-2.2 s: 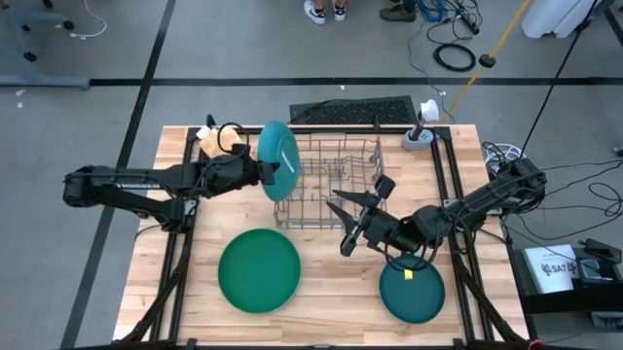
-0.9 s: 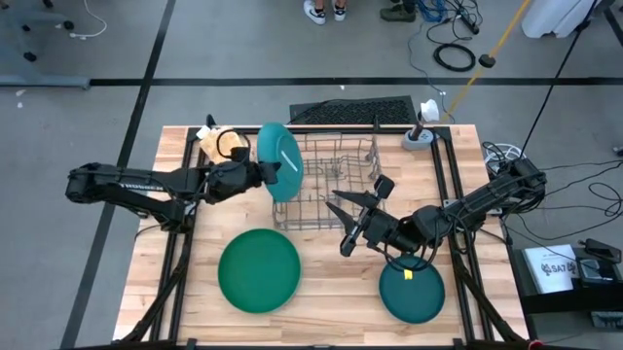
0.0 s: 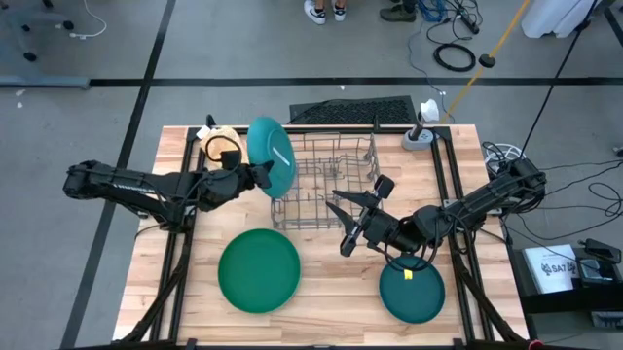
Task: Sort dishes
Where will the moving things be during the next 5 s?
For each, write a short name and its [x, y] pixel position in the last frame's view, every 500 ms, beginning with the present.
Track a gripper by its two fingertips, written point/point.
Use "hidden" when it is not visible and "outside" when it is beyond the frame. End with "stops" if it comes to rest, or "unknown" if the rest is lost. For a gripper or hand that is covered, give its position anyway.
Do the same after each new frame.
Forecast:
teal plate: [272, 158] [274, 160] [276, 162] [277, 164] [279, 171] [277, 172] stops
robot's left gripper: [271, 161]/[273, 161] [273, 166]/[275, 166] [277, 166]/[280, 166] [279, 170]/[281, 170] [277, 173]/[282, 174] [266, 168]/[274, 172] [248, 160]/[257, 166] [234, 152]/[242, 158] [251, 197]/[252, 209] [245, 254]/[244, 265] [241, 292]/[235, 303]

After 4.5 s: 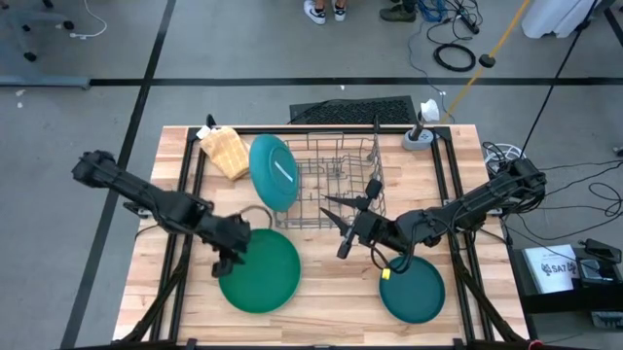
dark green plate: [259, 270] [259, 270] [260, 270] [259, 270] [255, 269] [257, 266] [266, 256] [274, 217] [284, 170] [303, 165] [304, 164]
robot's left gripper: [245, 254]/[244, 265] [241, 292]/[235, 303] [236, 303]/[230, 315] [238, 302]/[234, 311] [234, 307]/[234, 308] [233, 304]/[233, 305] [238, 285]/[238, 285] [255, 260]/[255, 261] [273, 202]/[273, 203] [297, 194]/[297, 195] [303, 186]/[303, 187]
robot's right gripper: [321, 207]/[325, 197] [321, 207]/[325, 197] [321, 207]/[325, 197] [321, 207]/[325, 197] [321, 207]/[325, 197] [321, 207]/[325, 197] [318, 216]/[321, 206] [326, 210]/[331, 200] [334, 214]/[339, 205] stops

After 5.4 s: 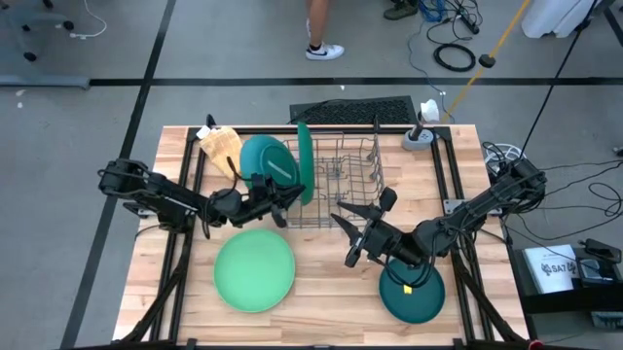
dark green plate: [306, 163] [307, 167] [308, 168] [307, 170] [307, 171] [305, 173] [303, 175] [303, 176] stops
robot's left gripper: [305, 186]/[305, 187] [304, 186]/[305, 188] [305, 186]/[306, 187] [306, 187]/[306, 189] [305, 186]/[306, 188] [306, 187]/[306, 191] [305, 185]/[306, 191] [302, 182]/[303, 189] [301, 182]/[304, 192] [294, 175]/[297, 189] [297, 183]/[300, 197]
robot's right gripper: [332, 212]/[337, 203] [331, 212]/[337, 203] [331, 212]/[337, 203] [331, 211]/[336, 202] [321, 195]/[326, 187] stops

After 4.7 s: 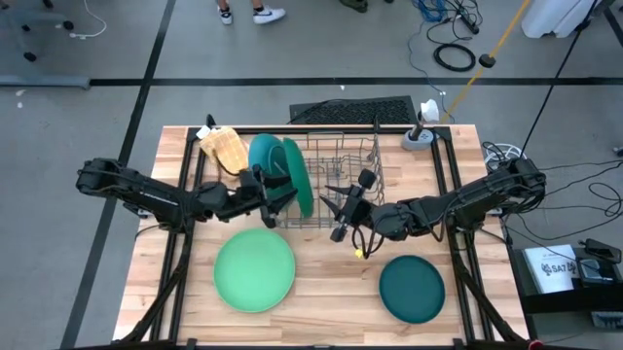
dark green plate: [298, 178] [300, 177] [300, 177] [300, 177] [300, 176] [299, 175] [299, 173] [298, 173] [298, 174] [300, 172] [303, 165]
robot's left gripper: [294, 177]/[298, 191] [299, 187]/[300, 201] [300, 184]/[303, 198] [295, 183]/[298, 196] [293, 182]/[297, 194] [296, 184]/[301, 196] [298, 187]/[300, 193] [299, 191]/[302, 199] stops

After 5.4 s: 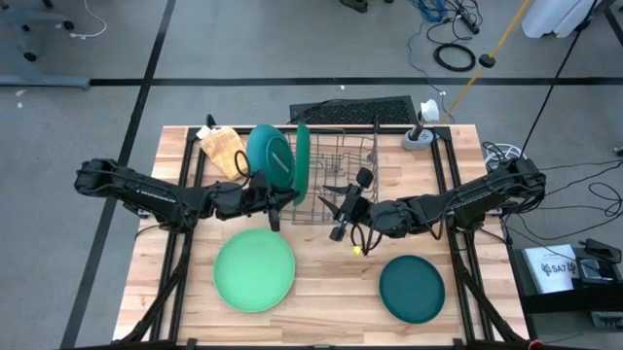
robot's left gripper: [299, 192]/[299, 193] [299, 186]/[299, 187] [300, 187]/[300, 188] [299, 184]/[299, 185] [296, 186]/[297, 186] [296, 183]/[297, 186] [295, 180]/[297, 187] [295, 179]/[297, 186] [294, 177]/[296, 185] [295, 180]/[297, 188] [295, 183]/[298, 195]

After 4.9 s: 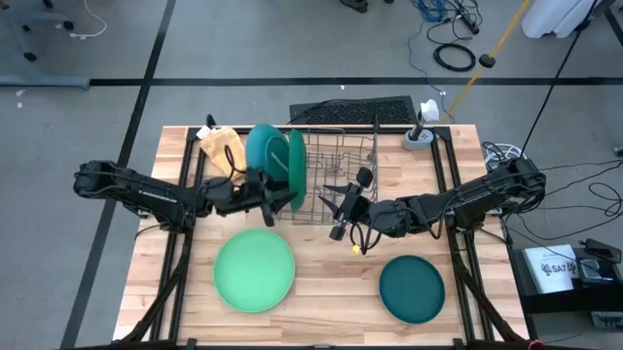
dark green plate: [297, 170] [297, 170] [297, 170] [297, 170] [297, 170] [288, 170] stops
robot's left gripper: [295, 183]/[298, 194] [296, 185]/[299, 200] [293, 181]/[298, 196] [289, 182]/[293, 199] [277, 181]/[280, 199] [267, 185]/[269, 203] [267, 186]/[270, 204] [268, 189]/[271, 206] [268, 189]/[271, 206] [268, 188]/[271, 205] [272, 203]/[272, 220]
robot's right gripper: [319, 195]/[323, 186] [319, 195]/[323, 186] [319, 194]/[323, 186] [319, 194]/[324, 185] [308, 195]/[312, 187] [296, 188]/[300, 181] [288, 189]/[291, 181] [287, 197]/[290, 190] [286, 209]/[288, 201] [286, 199]/[289, 191] [285, 196]/[288, 188]

